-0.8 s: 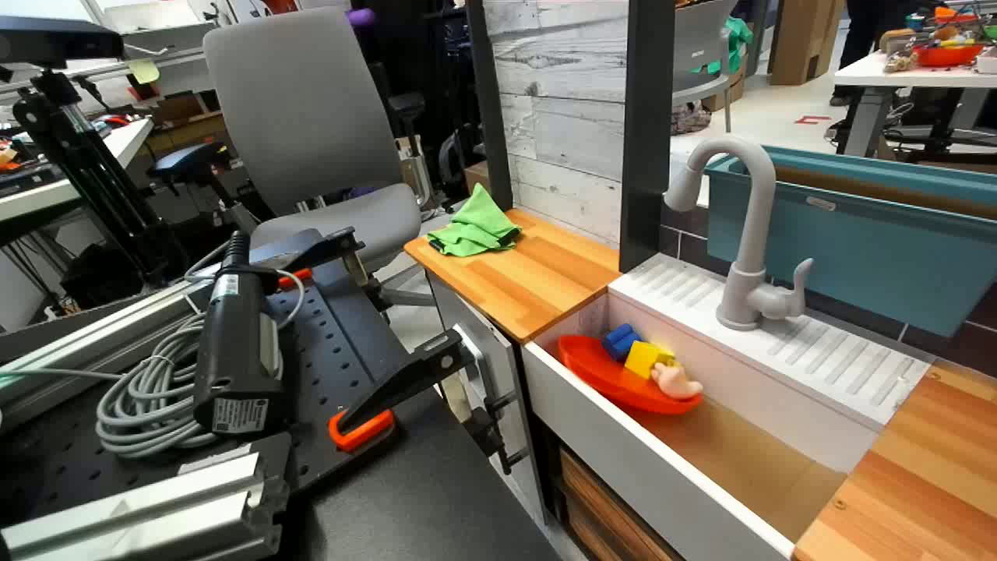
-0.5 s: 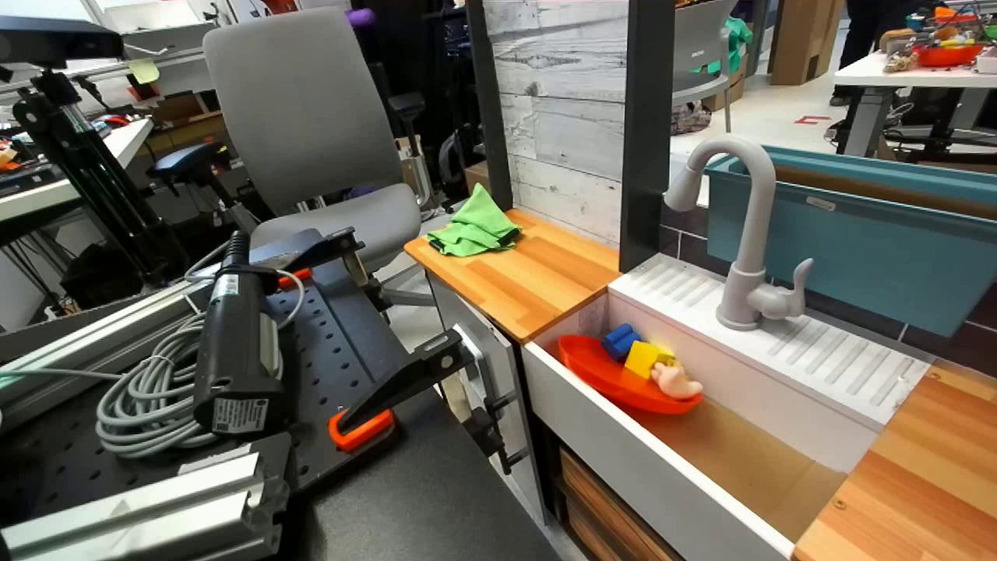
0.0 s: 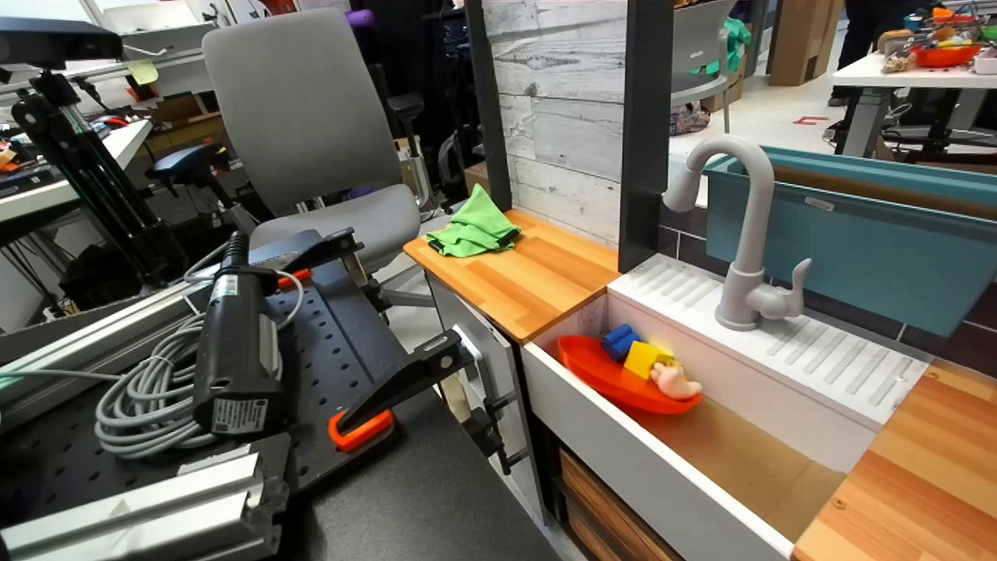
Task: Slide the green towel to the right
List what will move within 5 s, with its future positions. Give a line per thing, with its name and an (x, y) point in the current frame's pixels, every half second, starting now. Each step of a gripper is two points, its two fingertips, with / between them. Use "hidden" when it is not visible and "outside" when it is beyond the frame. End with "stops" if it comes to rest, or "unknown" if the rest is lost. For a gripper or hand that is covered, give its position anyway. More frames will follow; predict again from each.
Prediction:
green towel: (475, 228) (475, 228) (475, 228) (475, 228) (475, 228) (475, 228) (475, 228) (474, 230) (478, 236) (488, 247) (498, 257)
robot gripper: outside (433, 128)/(508, 118) (427, 209)/(466, 194) (434, 209)/(469, 196) (407, 196)/(448, 197) (411, 194)/(452, 200) (438, 204)/(476, 205) (452, 220)/(489, 221) (460, 235)/(498, 241) (473, 245)/(513, 255) (486, 256)/(528, 270)

